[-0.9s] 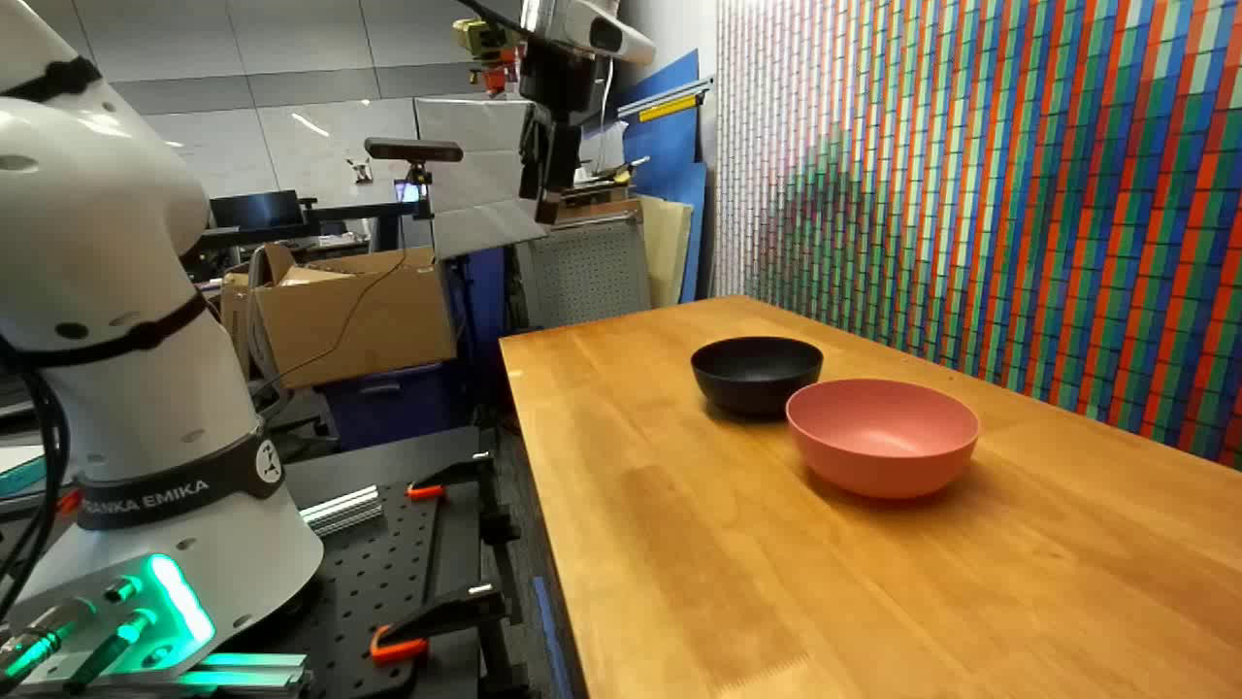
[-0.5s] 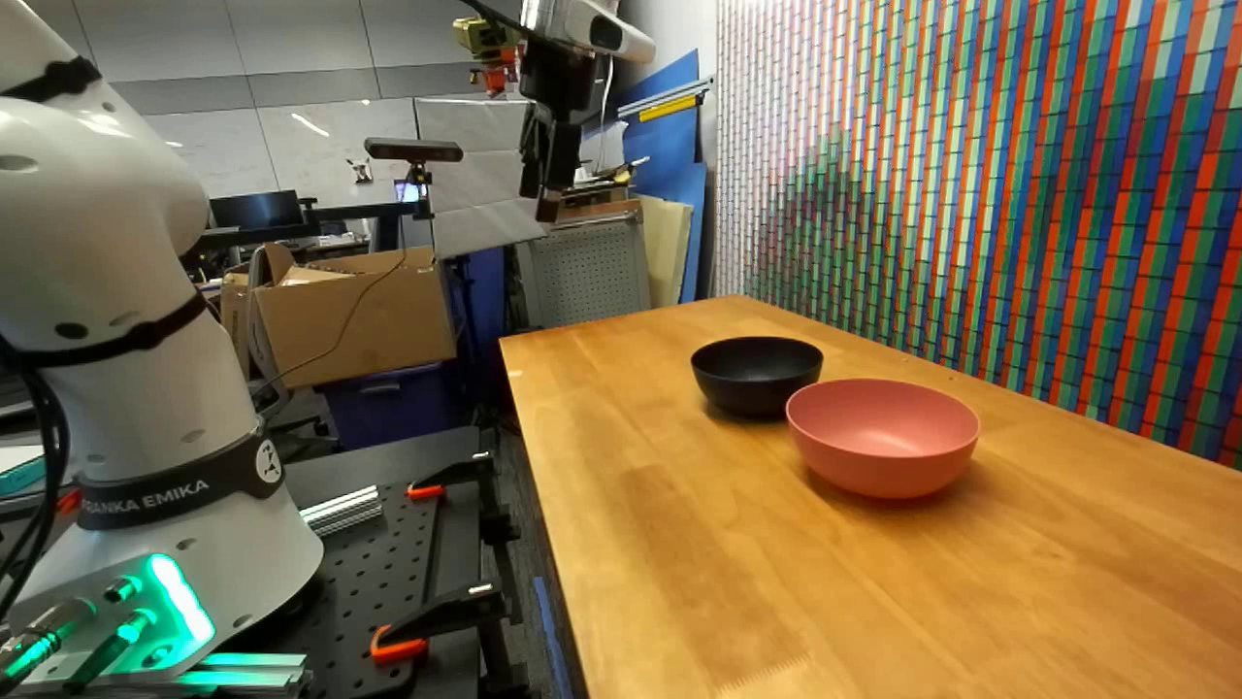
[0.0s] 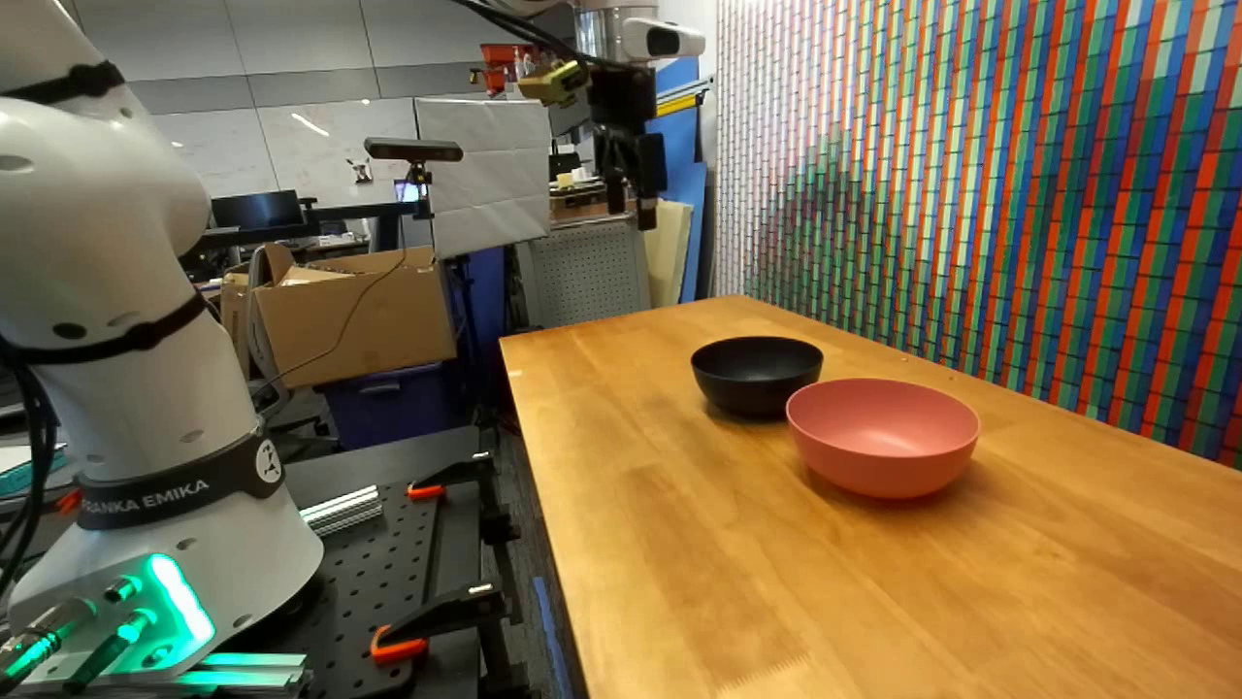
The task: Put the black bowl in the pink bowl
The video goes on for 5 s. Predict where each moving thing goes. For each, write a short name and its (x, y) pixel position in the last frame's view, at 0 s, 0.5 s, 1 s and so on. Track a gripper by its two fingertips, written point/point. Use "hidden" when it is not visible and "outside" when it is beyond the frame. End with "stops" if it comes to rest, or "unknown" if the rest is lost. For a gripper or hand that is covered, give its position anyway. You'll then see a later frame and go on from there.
black bowl: (757, 375) (757, 375) (757, 375) (751, 369) (776, 365) (848, 342) (920, 318) (875, 369) (867, 394) (893, 403) (893, 408)
gripper: (646, 229)/(617, 215) (720, 286)/(686, 276) (731, 346)/(702, 335) (728, 359)/(717, 354) (743, 349)/(741, 349) (818, 303)/(816, 303) (866, 304)/(863, 304) (822, 352)/(820, 352) (818, 374)/(816, 373) (856, 371)/(840, 368) (863, 269)/(822, 268)

